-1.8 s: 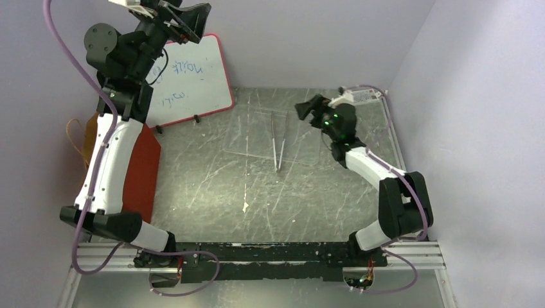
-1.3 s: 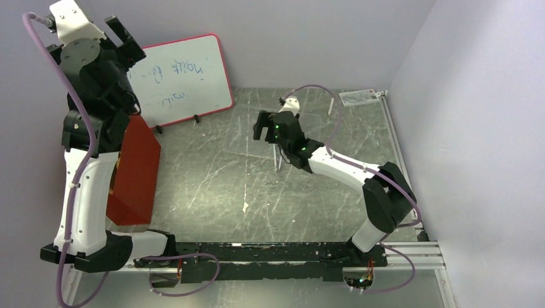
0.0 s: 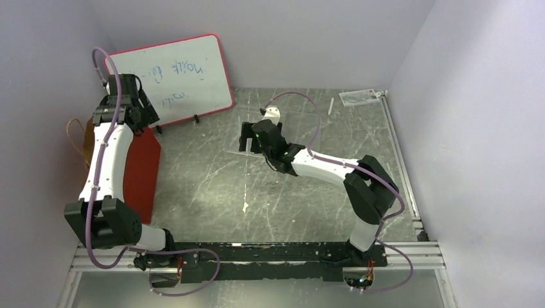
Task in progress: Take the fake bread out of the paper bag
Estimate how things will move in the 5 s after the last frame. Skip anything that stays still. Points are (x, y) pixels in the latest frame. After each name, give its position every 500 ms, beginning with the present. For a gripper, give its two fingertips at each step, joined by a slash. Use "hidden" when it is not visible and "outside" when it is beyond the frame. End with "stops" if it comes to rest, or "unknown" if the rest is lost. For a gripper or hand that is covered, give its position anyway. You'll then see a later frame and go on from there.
red paper bag: (122, 165) (134, 160) (150, 155) (169, 150) (184, 148) (193, 147) stops
metal tongs: (278, 141) (278, 141) (278, 141) (278, 141) (278, 141) (284, 142) (296, 140) (304, 138) stops
clear plastic tray: (275, 134) (275, 134) (275, 134) (275, 134) (275, 134) (280, 134) (293, 134) (301, 133) stops
yellow fake bread: hidden hidden (155, 151) (173, 146) (186, 143) (193, 143) (195, 145) stops
robot's left gripper: (129, 131)/(149, 121) (146, 132)/(146, 132) (176, 122)/(176, 122) (195, 119)/(195, 119) (213, 118)/(213, 118) (217, 116)/(217, 116) (215, 118)/(215, 118) (216, 120)/(216, 120) (216, 111)/(230, 111) (198, 71)/(218, 69) (139, 99)/(161, 90)
robot's right gripper: (240, 140)/(263, 139) (252, 141)/(275, 141) (275, 134)/(298, 138) (302, 133)/(323, 140) (308, 139)/(324, 146) (317, 140)/(323, 144) (335, 145)/(340, 149) (343, 143)/(351, 149) (334, 132)/(350, 142) (326, 127)/(344, 136) (309, 124)/(329, 131)

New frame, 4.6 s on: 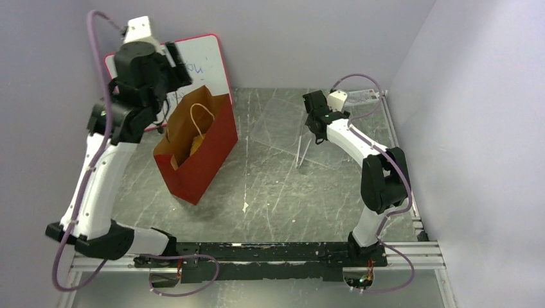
metal tongs: (305, 138) (305, 138) (305, 138) (306, 136) (306, 134) (305, 134) (305, 134) (308, 137) (296, 135) (291, 138) (286, 139)
robot's left gripper: (163, 72)/(185, 66) (140, 106)/(161, 97) (140, 77)/(160, 70) (230, 70)/(249, 71) (250, 79)/(268, 81) (256, 86)/(272, 88) (260, 97)/(275, 98) (259, 119)/(273, 119) (262, 105)/(277, 104) (268, 108)/(282, 107) (263, 110)/(277, 108)
robot's right gripper: (318, 123)/(337, 131) (306, 125)/(326, 132) (312, 129)/(331, 137) (314, 131)/(332, 138) (315, 128)/(332, 135) (311, 123)/(328, 130) (308, 129)/(323, 134) (315, 133)/(316, 134) (297, 121)/(298, 122) (290, 125)/(291, 125) (292, 122)/(293, 122)

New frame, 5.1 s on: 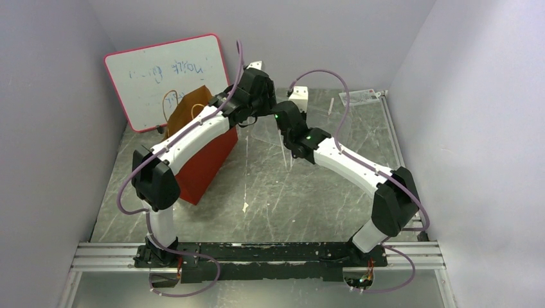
metal tongs: (285, 139) (287, 136) (292, 133) (296, 131) (296, 136) stops
robot's left gripper: (263, 110)/(278, 109) (272, 110)/(272, 110) (263, 106)/(263, 106) (256, 102)/(270, 99) (250, 61)/(271, 57) (175, 68)/(202, 59) (143, 110)/(171, 95) (143, 129)/(169, 117) (157, 131)/(181, 122) (166, 131)/(182, 126) (177, 130)/(179, 129)
robot's right gripper: (292, 121)/(293, 121) (291, 118)/(292, 118) (311, 110)/(312, 110) (309, 114)/(310, 115) (308, 129)/(309, 129) (302, 125)/(308, 125) (296, 122)/(308, 123) (293, 116)/(306, 118) (293, 125)/(308, 126) (289, 127)/(310, 129) (288, 136)/(310, 136)

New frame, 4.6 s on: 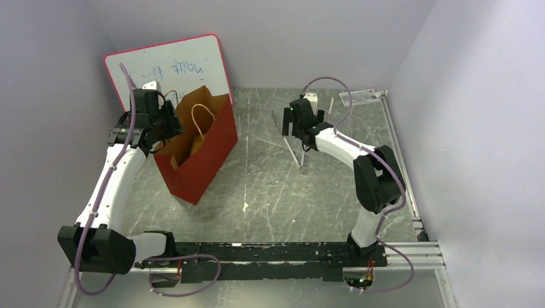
red paper bag: (197, 146) (197, 146) (198, 146) (198, 146) (198, 146) (200, 147) (207, 148) (214, 150) (223, 155) (237, 163) (243, 166)
metal tongs: (295, 139) (295, 139) (295, 139) (295, 138) (294, 137) (293, 136) (295, 133) (296, 130) (299, 131) (303, 137) (310, 144)
robot's left gripper: (170, 132)/(181, 128) (177, 129)/(179, 129) (179, 129)/(181, 129) (180, 129)/(181, 128) (180, 129)/(182, 129) (180, 129)/(182, 129) (182, 129)/(183, 128) (212, 130)/(214, 131) (243, 150)/(244, 151) (249, 166)/(250, 166) (246, 169)/(247, 169)
robot's right gripper: (289, 128)/(311, 130) (287, 137)/(310, 138) (285, 139)/(307, 139) (284, 142)/(306, 142) (283, 141)/(304, 141) (283, 140)/(302, 140) (285, 137)/(301, 138) (287, 133)/(302, 134) (294, 130)/(309, 131) (294, 136)/(309, 137) (307, 140)/(323, 143)

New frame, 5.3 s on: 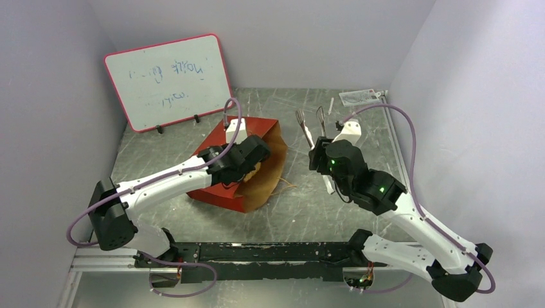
red paper bag: (240, 164) (234, 157) (231, 155) (232, 155) (233, 158) (233, 161) (233, 161) (231, 160) (226, 159) (223, 158) (220, 158)
metal tongs: (318, 149) (310, 161) (300, 168) (284, 178) (269, 182) (256, 182) (250, 181) (246, 178) (246, 174) (259, 173) (268, 173)
robot's left gripper: (242, 162)/(243, 161) (235, 153)/(237, 152) (235, 151)/(236, 150) (233, 149)/(235, 149) (236, 150)/(238, 150) (239, 154)/(241, 154) (241, 156)/(243, 156) (241, 156)/(243, 156) (234, 157)/(236, 157) (227, 155)/(229, 155) (220, 150)/(222, 150)
robot's right gripper: (311, 152)/(327, 153) (307, 165)/(322, 164) (293, 174)/(307, 172) (277, 185)/(291, 182) (260, 186)/(274, 185) (250, 187)/(264, 188) (245, 186)/(259, 188) (244, 181)/(256, 184) (244, 178)/(256, 179) (252, 172)/(264, 173) (267, 175)/(279, 175)

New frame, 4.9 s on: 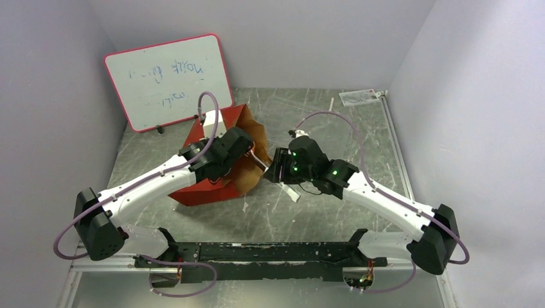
red paper bag: (221, 157) (217, 160) (214, 163) (213, 165) (213, 166) (212, 166) (210, 164) (211, 163) (214, 165) stops
metal tongs: (269, 173) (265, 176) (261, 180) (255, 187) (251, 192) (245, 189) (247, 189) (249, 192) (253, 199) (257, 206) (251, 201)
robot's left gripper: (221, 151)/(223, 151) (219, 149)/(221, 149) (223, 168)/(225, 167) (223, 167)/(225, 166) (224, 166)/(227, 166) (224, 165)/(226, 164) (223, 163)/(226, 162) (223, 160)/(226, 160) (231, 157)/(234, 157) (234, 160)/(236, 160) (240, 164)/(242, 164)
robot's right gripper: (266, 175)/(277, 176) (269, 177)/(280, 177) (259, 181)/(269, 181) (252, 192)/(263, 193) (246, 196)/(257, 197) (241, 194)/(253, 195) (245, 194)/(257, 195) (244, 197)/(256, 198) (242, 197)/(253, 198) (254, 211)/(265, 213) (248, 202)/(258, 207)

